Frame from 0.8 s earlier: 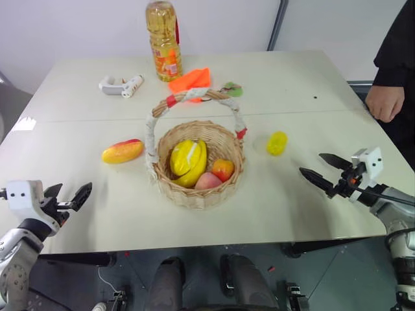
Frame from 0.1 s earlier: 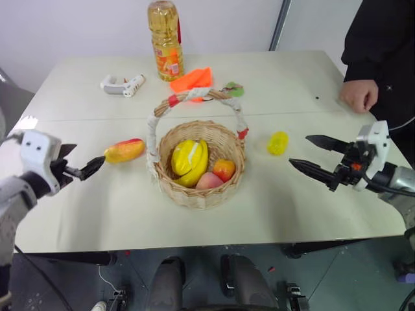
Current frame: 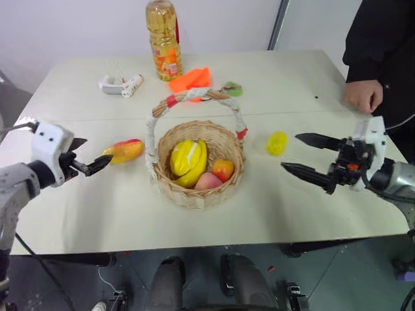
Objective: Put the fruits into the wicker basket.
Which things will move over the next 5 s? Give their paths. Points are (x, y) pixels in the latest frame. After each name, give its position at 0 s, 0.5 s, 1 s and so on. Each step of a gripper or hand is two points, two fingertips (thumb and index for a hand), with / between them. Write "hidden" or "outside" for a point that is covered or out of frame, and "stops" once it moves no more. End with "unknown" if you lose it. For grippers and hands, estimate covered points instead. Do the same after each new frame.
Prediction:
red and yellow mango: (123, 151) (123, 151) (109, 149) (169, 147) (213, 154) (209, 160) stops
yellow lemon: (277, 143) (277, 143) (277, 143) (277, 143) (277, 143) (277, 143) (278, 142) (285, 140) (253, 148) (209, 165) (186, 177)
left gripper: (88, 139)/(113, 155) (107, 142)/(125, 161) (101, 144)/(116, 159) (159, 143)/(175, 161) (207, 139)/(224, 165) (183, 154)/(199, 182) (164, 167)/(178, 193) (156, 166)/(171, 191) (140, 162)/(156, 184) (134, 163)/(150, 183) (139, 165)/(155, 186)
right gripper: (294, 136)/(281, 163) (261, 148)/(252, 184) (250, 148)/(241, 188) (253, 137)/(244, 174) (266, 129)/(253, 160) (288, 127)/(267, 142) (291, 130)/(268, 136) (294, 133)/(272, 139) (259, 137)/(240, 157) (217, 141)/(202, 171) (233, 133)/(216, 159)
human hand: (373, 110)/(366, 113) (381, 112)/(374, 114) (386, 112)/(379, 114) (389, 111)/(382, 114) (395, 113)/(388, 117) (404, 115)/(397, 119) (407, 115)/(399, 118) (402, 114)/(394, 118) (393, 112)/(386, 116) (394, 113)/(387, 117) (407, 119)/(402, 123)

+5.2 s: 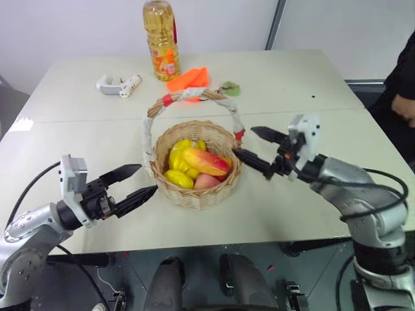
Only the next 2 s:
red and yellow mango: (206, 161) (210, 149) (280, 115) (308, 117) (306, 117)
yellow lemon: (179, 179) (179, 155) (254, 113) (280, 112) (278, 112)
wicker basket: (196, 157) (200, 140) (283, 107) (309, 108) (307, 108)
yellow starfruit: (184, 157) (185, 144) (265, 110) (293, 110) (291, 110)
yellow banana: (194, 169) (195, 157) (270, 121) (296, 120) (294, 120)
pink peach: (207, 183) (207, 168) hidden (295, 132) (293, 132)
orange-red apple: (222, 170) hidden (292, 129) (317, 132) (315, 132)
left gripper: (142, 165)/(158, 186) (147, 166)/(163, 186) (189, 149)/(204, 174) (195, 150)/(211, 175) (135, 166)/(156, 180)
right gripper: (250, 128)/(231, 150) (248, 123)/(240, 126) (331, 103)/(320, 103) (353, 116)/(330, 119) (320, 144)/(298, 158)

